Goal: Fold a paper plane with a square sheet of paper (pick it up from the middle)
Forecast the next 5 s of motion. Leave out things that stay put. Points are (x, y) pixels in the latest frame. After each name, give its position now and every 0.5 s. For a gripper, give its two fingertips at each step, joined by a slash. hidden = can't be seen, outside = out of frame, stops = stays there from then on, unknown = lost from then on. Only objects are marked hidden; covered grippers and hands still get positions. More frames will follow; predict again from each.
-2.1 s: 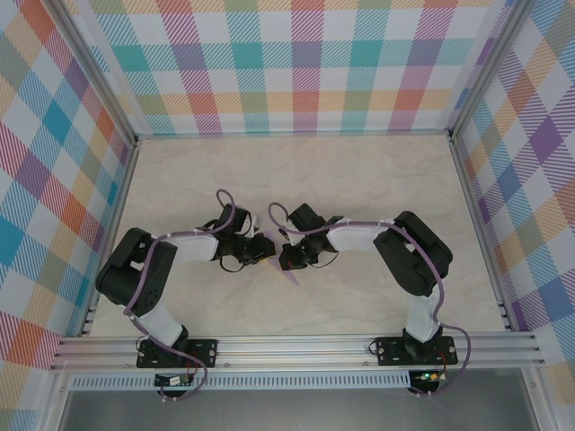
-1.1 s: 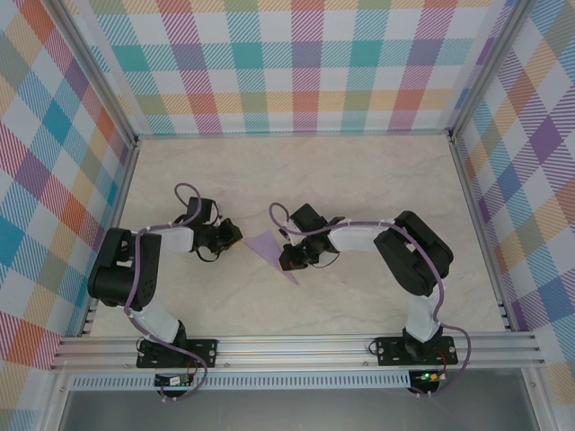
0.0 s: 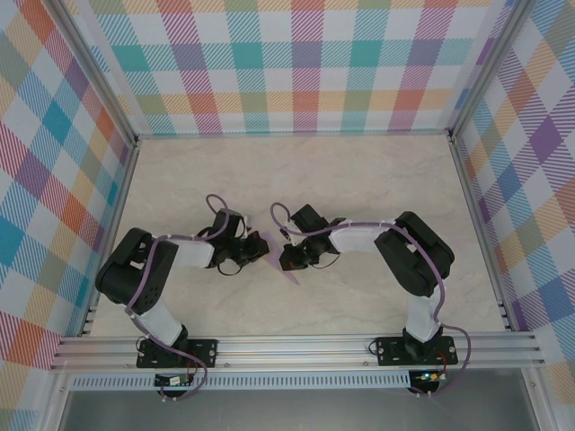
purple paper plane: (271, 252) (271, 252) (272, 253) (272, 253) (272, 253) (272, 253) (273, 252) (293, 235) (301, 238) (294, 257) (291, 257)
robot's left gripper: (268, 250)/(268, 250) (235, 235)/(236, 234) (218, 231)/(230, 221) (236, 258)/(261, 243) (258, 259)/(280, 247) (260, 261)/(272, 254) (264, 258)/(267, 256) (283, 228)/(283, 228) (299, 244)/(299, 244) (276, 258)/(276, 258) (277, 257)/(277, 257)
robot's right gripper: (283, 270)/(283, 270) (282, 270)/(283, 269) (277, 257)/(294, 257) (304, 241)/(333, 245) (308, 243)/(338, 248) (309, 247)/(339, 252) (310, 248)/(340, 254) (322, 233)/(353, 241) (319, 236)/(342, 241) (299, 263)/(316, 264) (286, 268)/(301, 266)

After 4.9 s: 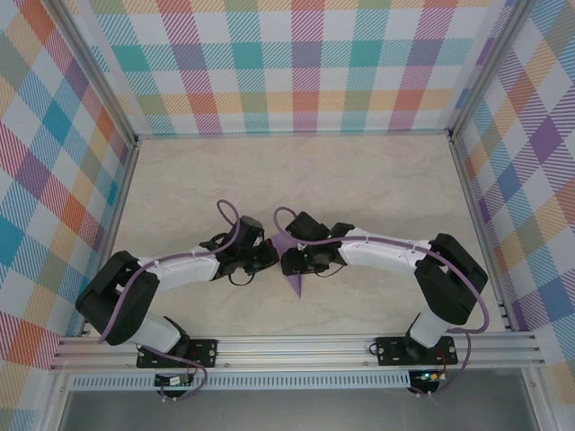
purple paper plane: (291, 257) (291, 256) (292, 257) (292, 257) (297, 257) (297, 252) (295, 224) (296, 202) (295, 205) stops
robot's left gripper: (276, 258)/(276, 258) (277, 258)/(277, 258) (277, 257)/(277, 257) (265, 260)/(275, 256) (226, 260)/(253, 246) (221, 263)/(250, 248) (216, 266)/(245, 250) (218, 269)/(247, 255) (218, 268)/(247, 255) (209, 223)/(241, 212) (170, 210)/(205, 197)
robot's right gripper: (287, 269)/(302, 267) (286, 267)/(301, 265) (289, 271)/(303, 269) (296, 270)/(298, 270) (299, 268)/(303, 267) (299, 270)/(303, 270) (296, 228)/(298, 228) (297, 216)/(300, 216) (297, 219)/(302, 219) (292, 176)/(316, 179) (367, 187)/(403, 195)

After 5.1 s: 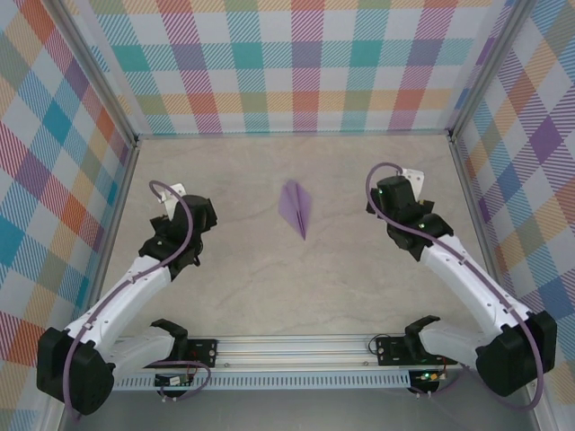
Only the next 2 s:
robot's left gripper: (165, 216)/(199, 204) (160, 232)/(192, 223) (174, 219)/(204, 214) (182, 216)/(212, 213) (183, 213)/(213, 211)
robot's right gripper: (380, 194)/(416, 202) (398, 223)/(431, 231) (388, 212)/(420, 215) (381, 210)/(411, 211) (381, 208)/(411, 210)

